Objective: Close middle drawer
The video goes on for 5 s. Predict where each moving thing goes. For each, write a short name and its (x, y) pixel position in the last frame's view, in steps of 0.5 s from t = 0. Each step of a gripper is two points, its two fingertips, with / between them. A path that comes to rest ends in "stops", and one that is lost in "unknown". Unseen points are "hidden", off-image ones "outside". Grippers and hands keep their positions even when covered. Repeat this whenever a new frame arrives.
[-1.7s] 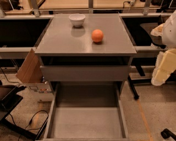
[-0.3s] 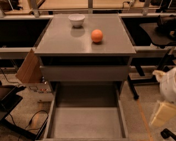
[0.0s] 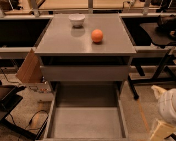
gray drawer: (86, 113) (86, 113) (86, 113) (86, 113) (86, 113) (86, 113) (86, 113) (86, 113) (86, 110) (86, 107) (86, 105)
robot gripper: (152, 87)/(150, 140) (152, 109)/(150, 140) (149, 121)/(147, 140) (143, 128)/(142, 140) outside outside outside outside outside outside (97, 139)/(98, 140)

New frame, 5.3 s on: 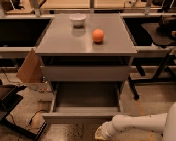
gray drawer: (86, 100) (86, 97) (86, 96) (86, 94) (86, 91) (86, 89) (86, 87) stops
robot gripper: (95, 135)/(96, 138) (95, 128)/(96, 130) (95, 125)/(96, 127) (96, 119)/(97, 121) (96, 113)/(97, 116) (99, 106)/(100, 108) (101, 99)/(102, 101) (103, 100)/(104, 103) (107, 105)/(108, 107) (115, 108)/(115, 111) (127, 110)/(128, 113)

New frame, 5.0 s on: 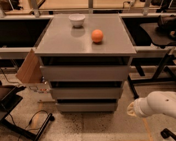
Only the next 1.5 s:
robot gripper: (127, 110)/(128, 113) (127, 108)/(128, 111) (127, 103)/(128, 115) (127, 99)/(128, 119)

